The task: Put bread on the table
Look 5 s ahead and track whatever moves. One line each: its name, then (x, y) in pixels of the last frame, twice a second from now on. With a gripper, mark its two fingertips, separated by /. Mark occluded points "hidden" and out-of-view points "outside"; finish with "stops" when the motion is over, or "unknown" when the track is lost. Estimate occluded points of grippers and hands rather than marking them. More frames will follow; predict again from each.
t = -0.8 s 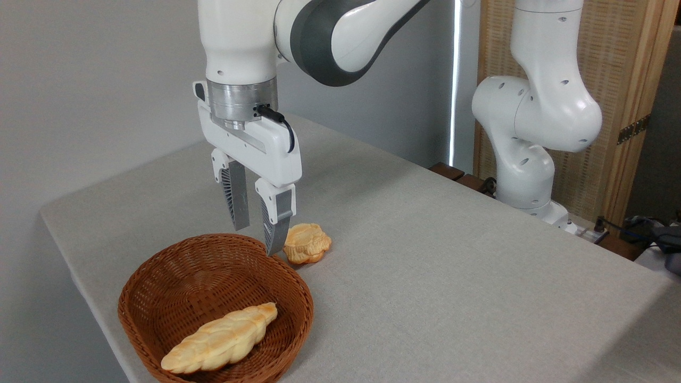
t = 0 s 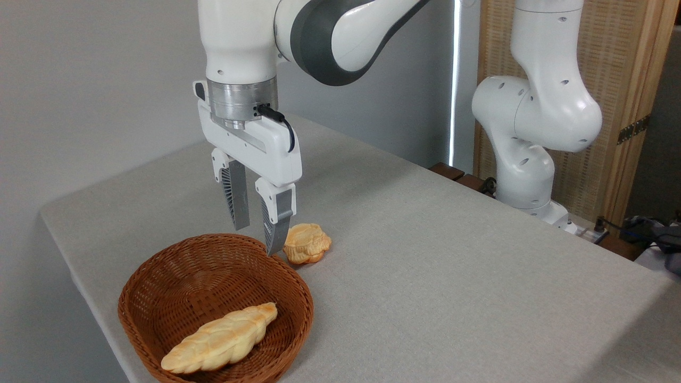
long braided bread loaf: (220, 339) (220, 339) (220, 339) (220, 339) (220, 339) (220, 340) (220, 341) (220, 341) (229, 328) (252, 297) (276, 266)
robot gripper: (240, 228)/(272, 253) (239, 227)/(271, 253) (239, 226)/(271, 252) (222, 243)/(255, 271) (204, 282)/(241, 313) (197, 309)/(235, 342) (198, 320)/(235, 353) (202, 327)/(236, 361) (215, 317)/(245, 349) (240, 287)/(266, 313) (264, 256)/(287, 276)

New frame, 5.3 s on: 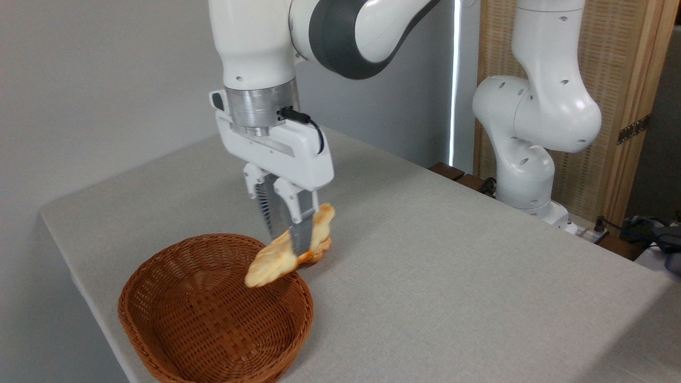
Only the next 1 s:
long braided bread loaf: (291, 247) (336, 224) (362, 245)
robot gripper: (279, 238)/(300, 254) (324, 221)/(345, 233) (323, 215)/(352, 233)

